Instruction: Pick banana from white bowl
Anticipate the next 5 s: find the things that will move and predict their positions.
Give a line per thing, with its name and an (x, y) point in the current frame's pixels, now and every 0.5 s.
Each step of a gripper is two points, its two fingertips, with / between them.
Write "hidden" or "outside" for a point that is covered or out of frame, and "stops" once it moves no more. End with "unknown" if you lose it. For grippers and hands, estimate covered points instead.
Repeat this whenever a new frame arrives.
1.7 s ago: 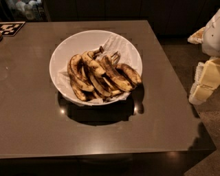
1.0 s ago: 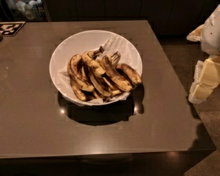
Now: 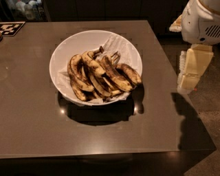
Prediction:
robot gripper: (183, 92)/(170, 30) (165, 94)/(156, 32) (154, 95)/(147, 33) (147, 96)/(141, 35) (135, 94)/(131, 34) (122, 91)/(121, 33) (117, 90)/(117, 32) (103, 91)/(102, 34) (96, 90)/(96, 36) (94, 87)/(95, 40) (94, 83)/(95, 48)

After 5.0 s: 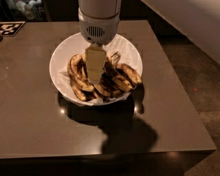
brown-spotted banana: (93, 63) (93, 63) (93, 63) (93, 63) (95, 63) (96, 63) (97, 63) (97, 61) (98, 59) (99, 58) (100, 58)
robot gripper: (94, 83)/(95, 48) (90, 83)/(92, 50) (87, 84)/(90, 52) (88, 84)/(90, 53) (90, 81)/(93, 55) (93, 78)/(97, 58) (94, 76)/(98, 59) (95, 74)/(98, 58) (98, 71)/(101, 55) (100, 68)/(103, 53) (103, 68)/(104, 52)

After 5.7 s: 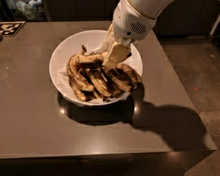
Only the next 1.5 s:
robot gripper: (108, 67)/(104, 51) (113, 67)/(108, 50) (118, 67)/(111, 50) (121, 67)/(113, 49)

